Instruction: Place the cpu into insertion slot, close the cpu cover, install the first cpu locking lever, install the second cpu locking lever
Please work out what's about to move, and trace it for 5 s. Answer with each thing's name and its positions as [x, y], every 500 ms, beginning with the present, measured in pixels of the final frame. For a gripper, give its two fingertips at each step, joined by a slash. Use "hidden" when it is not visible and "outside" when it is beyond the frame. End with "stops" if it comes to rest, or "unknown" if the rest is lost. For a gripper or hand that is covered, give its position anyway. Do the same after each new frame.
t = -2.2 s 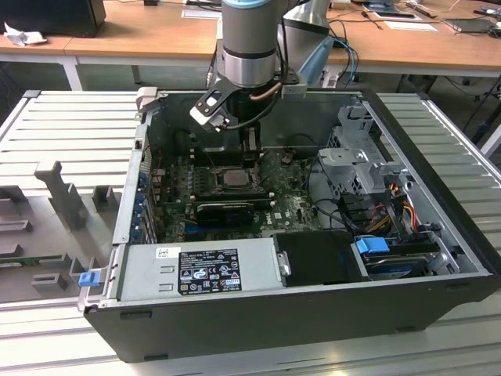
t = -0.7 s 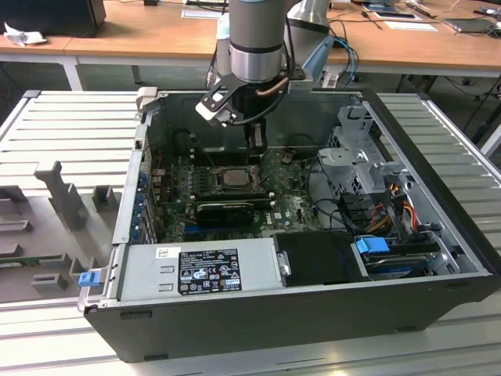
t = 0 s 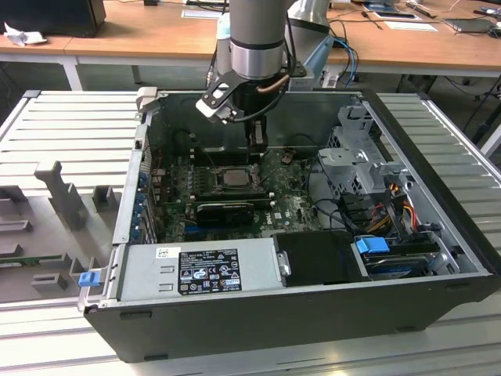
gripper: [254, 163]/[254, 163] [256, 162]/[256, 162] [257, 158]/[257, 157] [258, 155]/[257, 155] [259, 153]/[259, 153] [261, 152]/[261, 152] [262, 151]/[262, 151] [264, 151]/[264, 150] [270, 151]/[270, 150] [277, 150]/[276, 150] [280, 150]/[280, 150]

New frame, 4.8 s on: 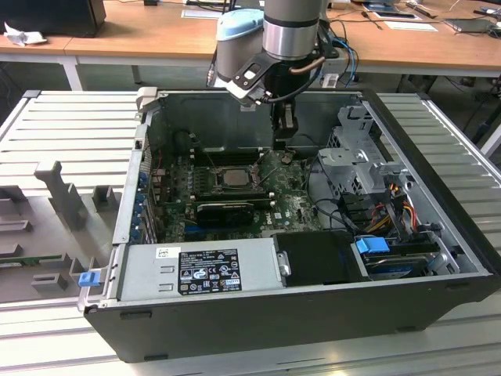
gripper: [279, 150]/[279, 150] [283, 150]/[283, 150] [285, 151]/[285, 151] [288, 155]/[288, 154] [287, 159]/[287, 158] [284, 160]/[284, 160] [282, 160]/[282, 160] [280, 160]/[280, 160] [278, 160]/[278, 160] [275, 161]/[275, 160] [269, 161]/[269, 160]

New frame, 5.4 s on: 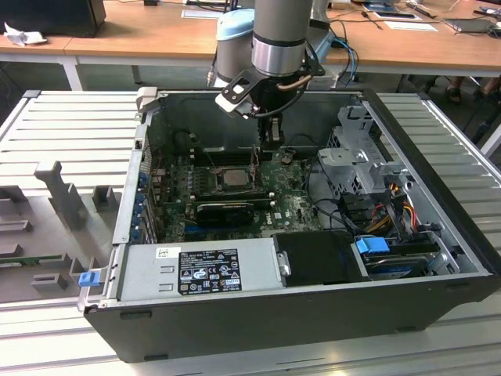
metal CPU socket cover: [254, 164] [237, 175] stops
gripper: [266, 161]/[266, 160] [261, 161]/[261, 161] [256, 164]/[256, 164] [251, 167]/[251, 167] [247, 169]/[247, 169] [241, 169]/[241, 169] [236, 169]/[236, 169] [235, 169]/[235, 168] stops

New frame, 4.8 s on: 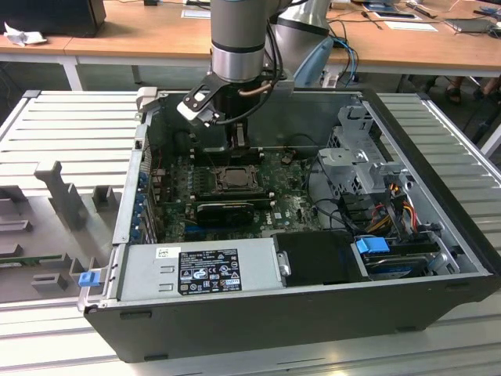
gripper: [235, 165]/[235, 165] [235, 164]/[235, 164] [235, 163]/[235, 163] [235, 162]/[235, 162] [235, 158]/[235, 157] [236, 152]/[236, 152] [236, 146]/[236, 146] stops

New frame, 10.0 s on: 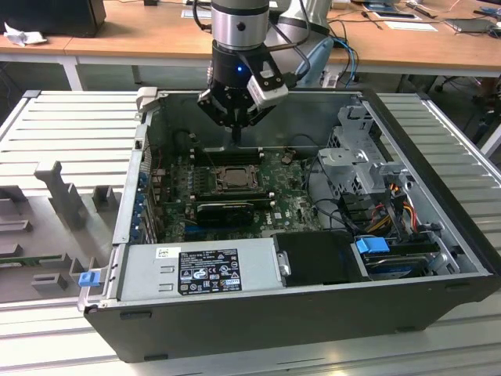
gripper: [236, 144]/[236, 144] [235, 144]/[235, 144] [230, 144]/[230, 144] [224, 144]/[224, 144] [220, 144]/[219, 144] [212, 145]/[211, 145] [209, 149]/[209, 149] [208, 151]/[208, 151] [206, 151]/[206, 151] [201, 152]/[201, 152] [197, 154]/[196, 154]

